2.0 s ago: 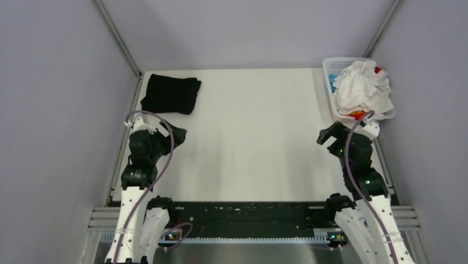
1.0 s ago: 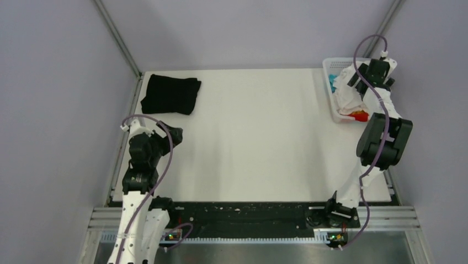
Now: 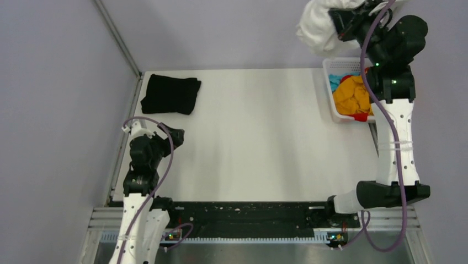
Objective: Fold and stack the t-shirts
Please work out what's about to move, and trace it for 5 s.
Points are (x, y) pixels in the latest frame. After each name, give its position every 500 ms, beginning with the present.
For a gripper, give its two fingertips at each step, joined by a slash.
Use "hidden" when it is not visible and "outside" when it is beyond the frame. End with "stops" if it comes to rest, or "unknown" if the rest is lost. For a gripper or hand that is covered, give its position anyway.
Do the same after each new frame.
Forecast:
white t-shirt: (329, 23) (241, 130) (239, 133) (241, 132) (240, 130) (241, 129) (247, 120) (241, 102) (246, 107) (257, 126) (258, 130)
robot's left gripper: (167, 141)/(182, 130) (171, 145)/(184, 133) (190, 158)/(204, 146) (211, 171)/(223, 165) (226, 165)/(226, 165) (209, 148)/(209, 148) (179, 106)/(179, 106) (175, 34)/(175, 34) (162, 61)/(162, 61) (165, 156)/(181, 145) (200, 148)/(217, 140)
robot's right gripper: (332, 9)/(333, 9) (258, 118)/(277, 115) (275, 138)/(296, 139) (283, 145)/(303, 149) (271, 138)/(284, 141) (281, 133)/(282, 134) (300, 102)/(301, 102) (300, 35)/(301, 35) (327, 63)/(328, 63) (292, 162)/(308, 167) (286, 139)/(304, 144)

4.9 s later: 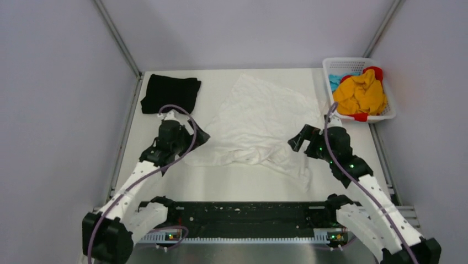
white t-shirt: (258, 130) (257, 131) (262, 120) (259, 120) (254, 124) (249, 130) (242, 131) (241, 133) (241, 133) (248, 133) (249, 131)
robot's left gripper: (193, 145)/(209, 136) (211, 145)/(227, 136) (217, 113)/(232, 104) (205, 107)/(222, 100) (253, 155)/(270, 157) (227, 163)/(244, 160) (187, 163)/(204, 153) (214, 161)/(233, 159) (218, 170)/(220, 170) (200, 172)/(200, 172) (188, 164)/(188, 164)
robot's right gripper: (290, 141)/(308, 146) (276, 143)/(293, 146) (235, 184)/(246, 175) (239, 161)/(256, 150) (288, 127)/(308, 133) (274, 124)/(291, 128) (278, 125)/(293, 133) (280, 128)/(296, 136) (280, 129)/(296, 137) (285, 135)/(303, 143) (316, 150)/(333, 162)

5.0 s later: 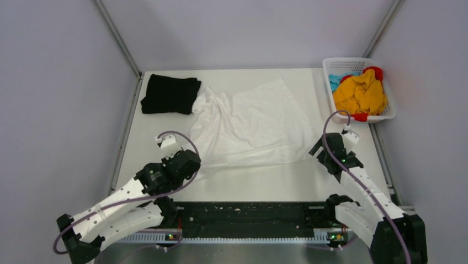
white t-shirt: (249, 131) (249, 131) (244, 122) (241, 117) (247, 131) (248, 150) (250, 157) (248, 156) (250, 152) (251, 135) (251, 132)
robot's left gripper: (187, 163)/(187, 163) (188, 162)/(188, 162) (181, 151)/(181, 151) (135, 104)/(135, 104) (109, 53)/(109, 53) (193, 59)/(193, 59) (202, 79)/(220, 82) (198, 113)/(217, 110) (203, 118)/(220, 114) (210, 99)/(226, 94) (211, 105)/(228, 101)
robot's right gripper: (316, 151)/(333, 163) (316, 149)/(324, 154) (316, 145)/(317, 145) (364, 85)/(365, 86) (417, 72)/(418, 72) (330, 93)/(330, 94) (301, 97)/(321, 104) (295, 126)/(314, 133) (292, 117)/(310, 124) (295, 98)/(312, 105) (294, 102)/(313, 109)

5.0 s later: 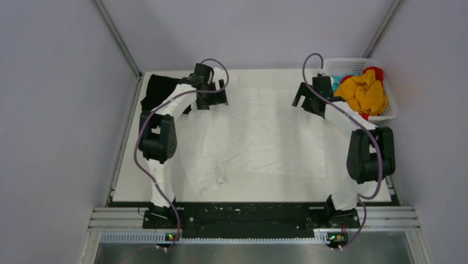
white t-shirt: (251, 132) (251, 132) (251, 132) (251, 132) (251, 132) (251, 132) (255, 127) (255, 119) (255, 116) stops
robot's left gripper: (210, 108)/(227, 103) (191, 181)/(211, 177) (196, 196)/(203, 194) (204, 190)/(204, 190) (208, 187)/(208, 187) (210, 182)/(210, 182) (214, 150)/(214, 150) (207, 117)/(207, 117) (207, 102)/(207, 102) (188, 101)/(207, 96) (203, 128)/(220, 121)
robot's right gripper: (295, 104)/(314, 110) (307, 134)/(326, 143) (312, 143)/(331, 153) (315, 153)/(330, 168) (317, 168)/(326, 182) (322, 173)/(322, 173) (322, 164)/(322, 165) (324, 142)/(324, 143) (323, 130)/(324, 131) (314, 115)/(327, 125) (287, 127)/(304, 136)

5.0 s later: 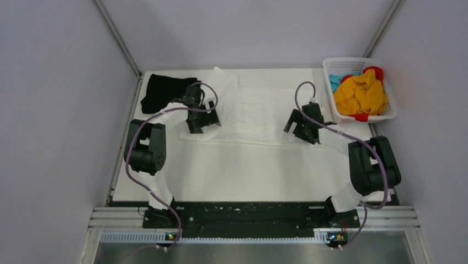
white t-shirt: (254, 115) (255, 128) (254, 142) (252, 156) stops
robot's left gripper: (203, 132)/(219, 125) (203, 147)/(219, 139) (199, 179)/(215, 168) (194, 187)/(211, 177) (193, 117)/(212, 109) (201, 85)/(218, 81) (212, 97)/(224, 95) (215, 99)/(215, 99) (213, 102)/(213, 102) (213, 104)/(213, 104) (212, 110)/(212, 110)
robot's right gripper: (285, 129)/(303, 137) (288, 143)/(305, 151) (293, 161)/(309, 171) (295, 167)/(312, 179) (304, 129)/(322, 140) (303, 123)/(323, 134) (303, 125)/(322, 135) (305, 126)/(324, 136) (307, 117)/(326, 126) (306, 117)/(322, 124) (314, 120)/(319, 123)

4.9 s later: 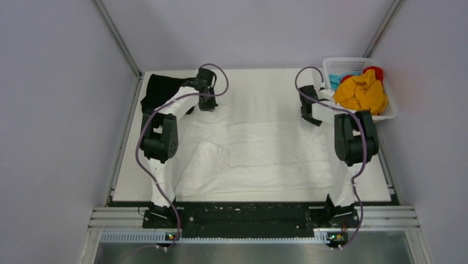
white t-shirt: (250, 158) (250, 158) (252, 158) (254, 163) (254, 167) (254, 168) (254, 168) (258, 162) (262, 143) (251, 139) (248, 135)
robot's left gripper: (212, 110)/(212, 110) (211, 113)/(211, 113) (211, 124)/(211, 124) (206, 144)/(206, 144) (198, 160)/(198, 160) (195, 181)/(201, 178) (196, 174)/(214, 166) (210, 159)/(226, 149) (252, 98)/(262, 86) (259, 90)/(265, 76) (243, 87)/(249, 71)
robot's right gripper: (312, 119)/(319, 122) (317, 122)/(317, 122) (319, 122)/(319, 122) (322, 127)/(322, 127) (325, 131)/(325, 131) (321, 151)/(333, 157) (309, 142)/(329, 152) (288, 147)/(306, 154) (259, 168)/(276, 168) (235, 174)/(249, 172) (247, 183)/(262, 177)

